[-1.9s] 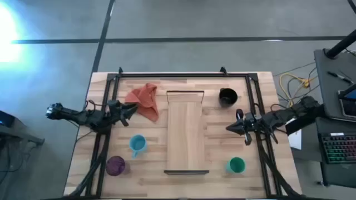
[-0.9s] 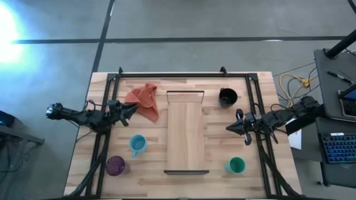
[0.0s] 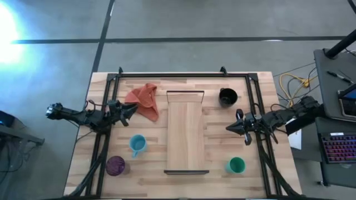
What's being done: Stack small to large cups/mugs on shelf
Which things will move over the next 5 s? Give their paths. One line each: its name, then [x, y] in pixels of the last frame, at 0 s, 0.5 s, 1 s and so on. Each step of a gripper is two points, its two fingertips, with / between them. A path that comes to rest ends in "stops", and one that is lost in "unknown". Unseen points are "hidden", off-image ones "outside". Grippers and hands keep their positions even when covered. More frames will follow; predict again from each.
robot's left gripper: [136, 104]/[137, 107] [136, 104]/[137, 107] [136, 104]/[137, 107] [136, 104]/[137, 107] [136, 104]/[137, 107] [136, 104]/[137, 107] [134, 101]/[134, 102] [129, 96]/[130, 97] stops
robot's right gripper: [226, 128]/[226, 128] [226, 128]/[226, 128] [226, 128]/[226, 128] [226, 125]/[226, 125] [233, 106]/[233, 106] [238, 102]/[238, 102] [248, 97]/[248, 97] [242, 76]/[242, 76] [252, 61]/[252, 61] [249, 61]/[249, 61] [244, 68]/[244, 68]

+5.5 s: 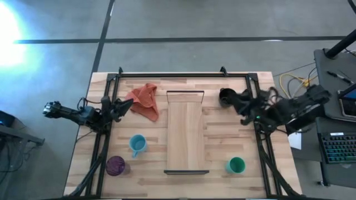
black mug: [228, 98] [228, 98] [228, 98] [228, 98] [228, 98] [228, 97] [229, 101] [231, 105] [226, 119] [205, 121] [189, 114]
robot's right gripper: [226, 94]/[226, 91] [224, 71]/[227, 70] [236, 82]/[240, 81] [231, 93]/[238, 90] [231, 95]/[238, 94] [233, 97]/[237, 96] [236, 104]/[236, 104] [237, 105]/[238, 105] [230, 118]/[230, 117] [207, 114]/[207, 114] [189, 107]/[189, 106]

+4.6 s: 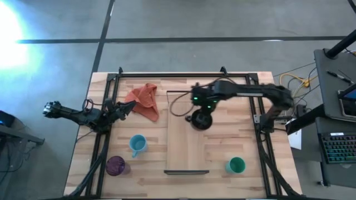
black mug: [201, 121] [188, 113] [186, 108] [186, 106] [186, 104] [187, 103] [187, 106] [185, 108] [184, 113] stops
wooden shelf with black handles: [186, 133] [186, 133] [186, 130] [186, 128] [186, 125] [186, 124] [186, 125] [186, 126] [184, 129] stops
robot's right gripper: [202, 114]/[202, 113] [188, 105]/[188, 105] [187, 100]/[187, 99] [188, 102]/[189, 98] [189, 98]/[190, 93] [188, 101]/[189, 97] [187, 105]/[188, 101] [186, 109]/[187, 105] [186, 111]/[186, 108] [189, 109]/[189, 107] [191, 101]/[193, 98]

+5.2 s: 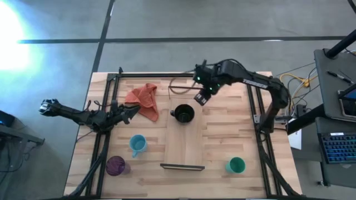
black mug: [184, 113] [184, 113] [184, 113] [184, 113] [184, 113] [184, 110] [185, 106] stops
robot's left gripper: [140, 106]/[140, 107] [143, 113]/[144, 114] [154, 110]/[154, 110] [167, 109]/[167, 109] [174, 107]/[174, 107] [179, 103]/[179, 103] [179, 101]/[179, 101] [179, 96]/[179, 96] [175, 95]/[175, 95] [160, 100]/[160, 101] [138, 111]/[140, 113]
robot's right gripper: [203, 97]/[206, 94] [203, 117]/[205, 116] [198, 117]/[198, 117] [194, 123]/[194, 123] [189, 124]/[189, 124] [190, 118]/[190, 118] [194, 114]/[194, 114] [193, 114]/[193, 114] [195, 112]/[195, 112] [203, 110]/[205, 109] [204, 115]/[208, 113]

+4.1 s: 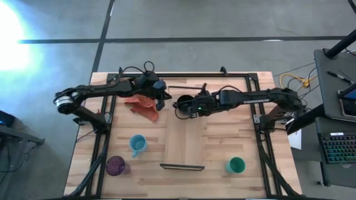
light blue mug: [138, 144] [138, 144] [138, 144] [138, 144] [138, 144] [138, 144] [141, 141] [153, 131] [166, 125] [178, 125] [183, 124]
robot's left gripper: [173, 95]/[173, 95] [157, 102]/[157, 103] [137, 114]/[139, 116] [134, 132]/[136, 134] [134, 135]/[136, 138] [135, 137]/[138, 140] [141, 138]/[141, 138] [153, 121]/[153, 121] [175, 115]/[175, 115] [187, 117]/[187, 117] [188, 114]/[188, 115]
robot's right gripper: [198, 111]/[198, 111] [202, 111]/[205, 110] [205, 116]/[209, 114] [206, 117]/[210, 113] [206, 117]/[210, 113] [206, 117]/[210, 113] [206, 117]/[210, 113] [209, 119]/[213, 116] [205, 122]/[206, 121] [204, 124]/[205, 124] [202, 125]/[202, 125]

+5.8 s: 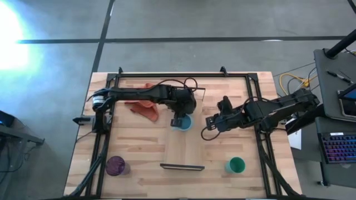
robot's left gripper: [188, 114]/[188, 114] [189, 113]/[189, 113] [189, 113]/[189, 115] [188, 105]/[188, 109] [175, 115]/[175, 116] [176, 126]/[176, 126] [179, 132]/[179, 132] [178, 128]/[178, 128] [178, 123]/[178, 123] [169, 121]/[169, 121] [150, 127]/[155, 130]
robot's right gripper: [212, 119]/[212, 118] [212, 118]/[213, 118] [212, 118]/[213, 118] [213, 119]/[213, 119] [214, 119]/[214, 119] [215, 111]/[215, 111] [215, 108]/[215, 108] [215, 108]/[215, 108] [215, 108]/[215, 107] [215, 110]/[215, 110] [215, 117]/[217, 115]

